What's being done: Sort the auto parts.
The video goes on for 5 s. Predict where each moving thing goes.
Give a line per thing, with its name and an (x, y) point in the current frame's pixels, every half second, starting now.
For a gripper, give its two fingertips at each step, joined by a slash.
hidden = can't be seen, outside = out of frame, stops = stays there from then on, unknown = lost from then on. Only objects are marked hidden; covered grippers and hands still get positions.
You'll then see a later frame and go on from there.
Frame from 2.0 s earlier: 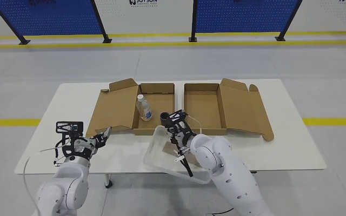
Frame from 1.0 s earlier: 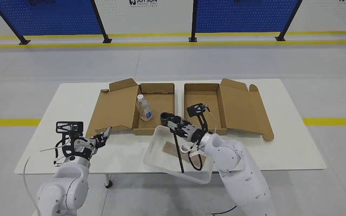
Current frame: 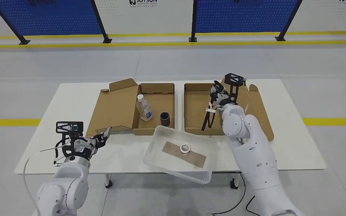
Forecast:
black T-shaped tool: (209, 110) (216, 110) (217, 111) (218, 112) (218, 114) (217, 117) hidden hidden (217, 117) stops
robot's right gripper: (213, 88)/(219, 90) (218, 89)/(225, 90) (217, 88)/(224, 87) (216, 90)/(223, 89) (214, 91)/(221, 89) (210, 92)/(221, 90) (193, 88)/(215, 83) (183, 98)/(212, 93) (177, 125)/(208, 115) (174, 148)/(204, 139) (176, 156)/(203, 145)

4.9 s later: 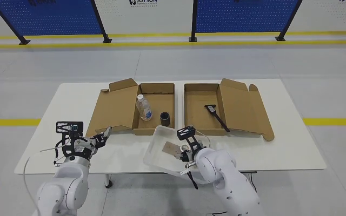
robot's right gripper: (175, 156)/(202, 145) (179, 158)/(204, 144) (184, 157)/(206, 140) (178, 154)/(202, 139) (175, 151)/(203, 141) (176, 152)/(203, 141) (183, 146)/(212, 141) (188, 145)/(206, 142) (187, 149)/(199, 147) stops

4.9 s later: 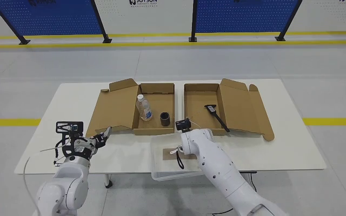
white ring: (183, 147) (184, 148) (184, 151) (185, 152) (178, 151) (173, 148) (178, 133) (191, 110) (205, 110) (208, 117) (206, 121)
robot's right gripper: (184, 148)/(196, 145) (187, 150)/(198, 148) (188, 152)/(198, 150) (191, 152)/(192, 151) (184, 149)/(185, 149) (173, 152)/(173, 152) (178, 135)/(178, 135) (196, 108)/(197, 108) (210, 111)/(211, 111) (210, 118)/(211, 118) (205, 115)/(211, 118)

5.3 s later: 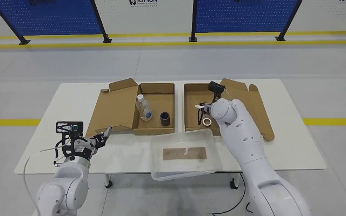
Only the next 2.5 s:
robot's right gripper: (199, 106)/(206, 109) (204, 98)/(217, 104) (217, 105)/(236, 114) (216, 111)/(234, 117) stops

